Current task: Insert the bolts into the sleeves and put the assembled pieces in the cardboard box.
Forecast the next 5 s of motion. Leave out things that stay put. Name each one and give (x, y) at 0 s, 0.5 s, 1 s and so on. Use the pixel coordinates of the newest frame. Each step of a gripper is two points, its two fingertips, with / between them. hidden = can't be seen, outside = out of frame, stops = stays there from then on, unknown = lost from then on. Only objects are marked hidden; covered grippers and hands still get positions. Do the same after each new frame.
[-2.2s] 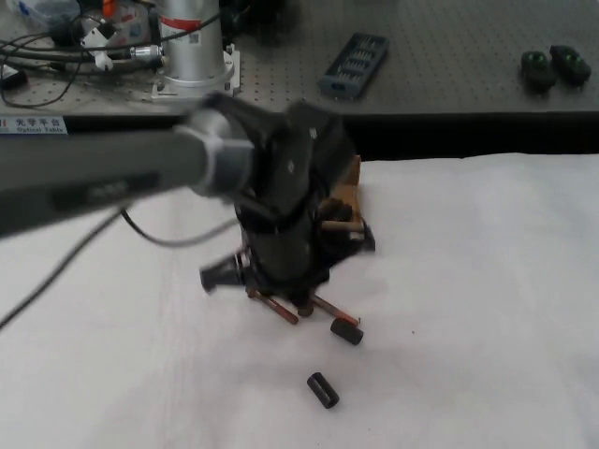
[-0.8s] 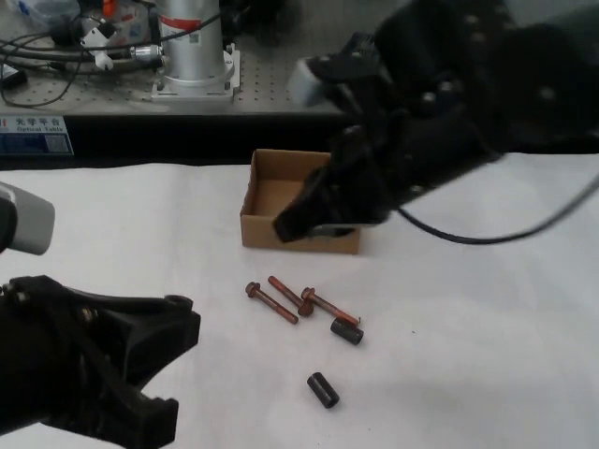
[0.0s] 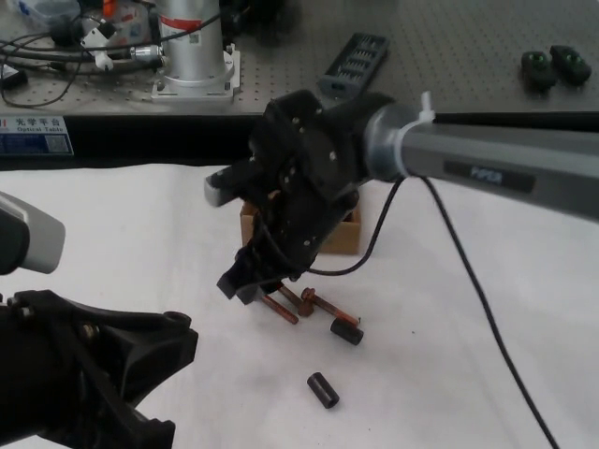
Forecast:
copper flange bolt: (270, 302) (270, 302) (272, 302) (245, 206) (353, 191) (367, 201) (358, 216) (349, 232) (340, 251) (346, 257) (355, 253)
black cylindrical sleeve: (177, 335) (182, 348) (182, 349) (185, 340) (262, 348) (297, 346) (322, 341) (347, 337) (353, 344) (356, 340) (357, 311)
left gripper: (194, 347)/(183, 332) (197, 360)/(186, 344) (197, 360)/(186, 345) (200, 353)/(191, 336) (276, 361)/(268, 341) (311, 360)/(305, 338) (336, 357)/(331, 333) (361, 354)/(358, 328) (366, 361)/(363, 334) (369, 358)/(366, 330) (372, 330)/(366, 302)
right gripper: (247, 299)/(264, 280) (254, 306)/(271, 290) (258, 301)/(269, 292) (234, 196)/(244, 188) (326, 164)/(337, 148) (338, 170)/(350, 150) (330, 186)/(343, 163) (323, 202)/(336, 175) (313, 220)/(325, 194) (324, 228)/(333, 201) (342, 233)/(349, 200)

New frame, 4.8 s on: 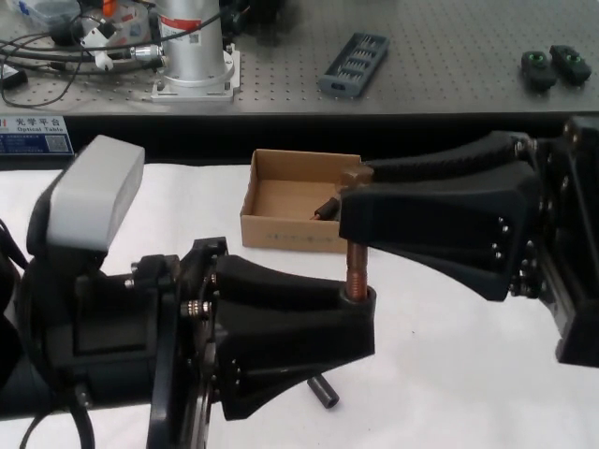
copper flange bolt: (357, 243) (354, 267) (348, 286) (342, 275) (337, 250) (332, 214) (328, 178) (322, 163) (316, 179) (310, 195) (312, 200)
black cylindrical sleeve: (358, 318) (354, 302) (348, 283) (341, 263) (335, 237) (332, 203) (328, 169) (324, 155) (319, 171) (314, 186) (315, 193)
left gripper: (373, 337)/(368, 309) (370, 319)/(364, 292) (364, 297)/(357, 273) (358, 275)/(348, 252) (353, 248)/(340, 228) (346, 210)/(332, 196) (340, 172)/(323, 164) (334, 156)/(316, 152) (328, 173)/(311, 168) (323, 189)/(305, 184) (324, 197)/(307, 191)
right gripper: (342, 215)/(349, 189) (342, 260)/(350, 216) (338, 280)/(345, 225) (351, 227)/(363, 181) (391, 200)/(407, 162) (465, 223)/(477, 192) (539, 245)/(547, 221) (583, 259)/(589, 239) outside outside outside

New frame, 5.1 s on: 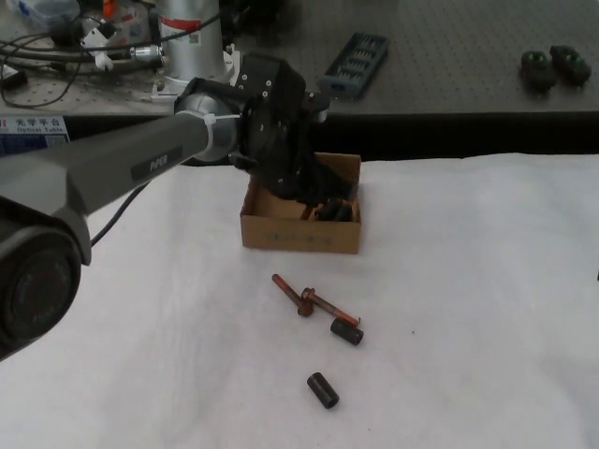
copper flange bolt: (313, 201) (300, 207) (269, 205) (271, 205) (286, 206) hidden hidden hidden hidden (311, 210) (311, 210)
black cylindrical sleeve: (315, 195) (300, 207) (269, 204) (271, 204) (286, 205) hidden hidden hidden hidden (311, 210) (311, 210)
left gripper: (325, 198)/(307, 193) (328, 196)/(295, 187) (317, 165)/(286, 159) (304, 200)/(276, 198) (364, 260)/(333, 257) (357, 308)/(323, 310) (350, 357)/(314, 363) (344, 373)/(308, 382) (338, 367)/(306, 379) (337, 380)/(307, 391) (335, 391)/(308, 403)
right gripper: outside outside outside (595, 284)/(597, 266) (589, 308)/(593, 284) outside outside outside outside outside outside

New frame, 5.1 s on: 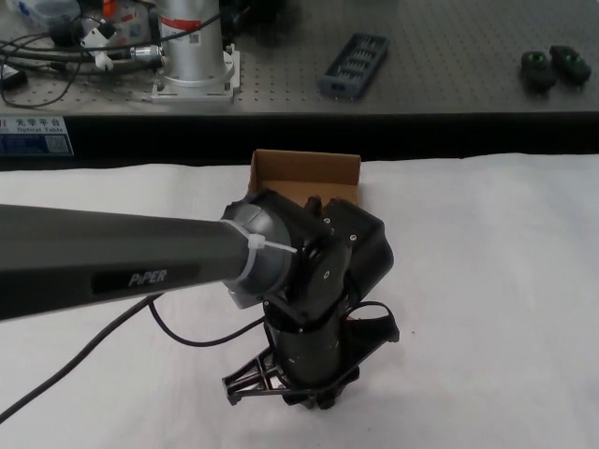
copper flange bolt: (328, 307) (328, 307) (328, 307) (328, 307) (328, 307) (328, 307) (328, 307) (328, 307) (328, 307) (328, 307) (321, 262)
black cylindrical sleeve: (321, 391) (320, 393) hidden hidden (270, 300) (247, 300) (232, 289) (217, 278) (212, 275) (212, 278) (213, 282)
left gripper: (335, 393)/(309, 405) (331, 394)/(310, 404) (319, 296)/(297, 299) (288, 288)/(268, 285) (287, 305)/(270, 296) (263, 306)/(250, 293) (248, 295)/(237, 282) (233, 284)/(223, 271) (227, 280)/(218, 267) (227, 283)/(218, 270) (228, 289)/(220, 274)
right gripper: outside outside (531, 251)/(533, 237) (477, 227)/(476, 213) (401, 226)/(397, 211) (342, 273)/(337, 252) (337, 288)/(336, 268) (331, 304)/(336, 284) (322, 313)/(332, 295) (322, 312)/(331, 300) (312, 263)/(322, 253)

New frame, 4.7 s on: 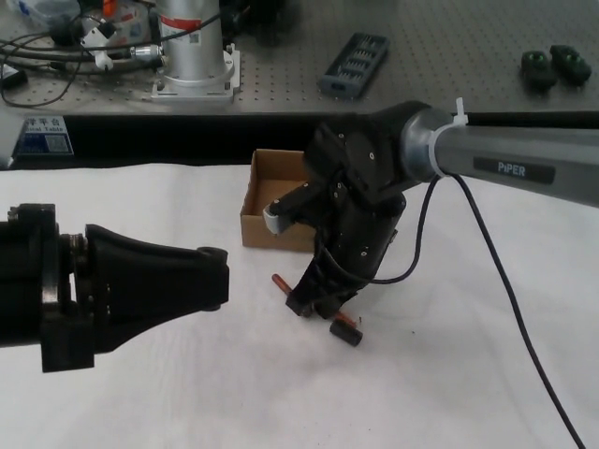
copper flange bolt: (328, 307) (316, 231) (345, 148) (373, 144) (376, 174) (375, 190) (376, 202) (380, 205) (378, 242) (363, 216) (331, 132)
black cylindrical sleeve: (212, 279) (214, 283) (257, 299) (336, 321) (371, 325) (373, 316) (376, 304) (379, 277) (377, 250) (364, 204) (332, 116)
black cylindrical sleeve: (346, 333) (339, 340) (336, 343) hidden hidden hidden (336, 343) stops
left gripper: (227, 284)/(218, 271) (229, 292)/(222, 275) (270, 311)/(266, 290) (347, 339)/(348, 312) (383, 345)/(384, 316) (386, 335)/(387, 307) (390, 321)/(390, 294) (394, 292)/(392, 266) (394, 265)/(390, 240) (386, 211)/(373, 193) (352, 118)/(334, 110)
right gripper: (322, 311)/(330, 301) (305, 231)/(316, 220) (330, 149)/(341, 135) (356, 147)/(365, 131) (357, 178)/(367, 160) (355, 195)/(365, 174) (355, 207)/(365, 184) (356, 210)/(371, 181) (347, 239)/(378, 186) (413, 149)/(456, 121) (531, 175)/(553, 154)

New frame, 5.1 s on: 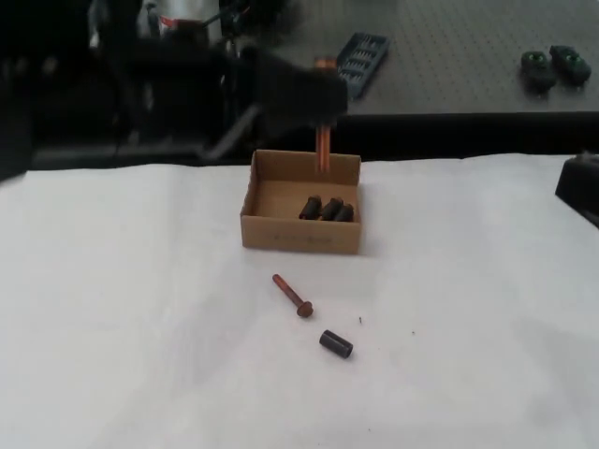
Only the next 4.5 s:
copper flange bolt: (324, 114) (318, 105) (313, 95) (316, 104) (310, 130) (303, 158) (293, 189) (290, 195) (287, 201) (272, 201)
black cylindrical sleeve: (325, 96) (320, 90) (315, 83) (318, 93) (313, 121) (306, 150) (296, 180) (293, 185) (288, 199) (273, 199)
left gripper: (343, 97)/(326, 92) (335, 91)/(317, 86) (326, 85)/(308, 80) (328, 96)/(310, 91) (323, 124)/(305, 119) (315, 153)/(297, 148) (305, 183)/(287, 178) (302, 189)/(285, 183) (306, 192)/(278, 185) (305, 174)/(273, 167)
right gripper: (557, 187)/(572, 166) (556, 190)/(571, 169) (556, 194)/(570, 172) (556, 194)/(570, 172) (556, 194)/(570, 172) (554, 208)/(568, 187) (553, 218)/(566, 197) stops

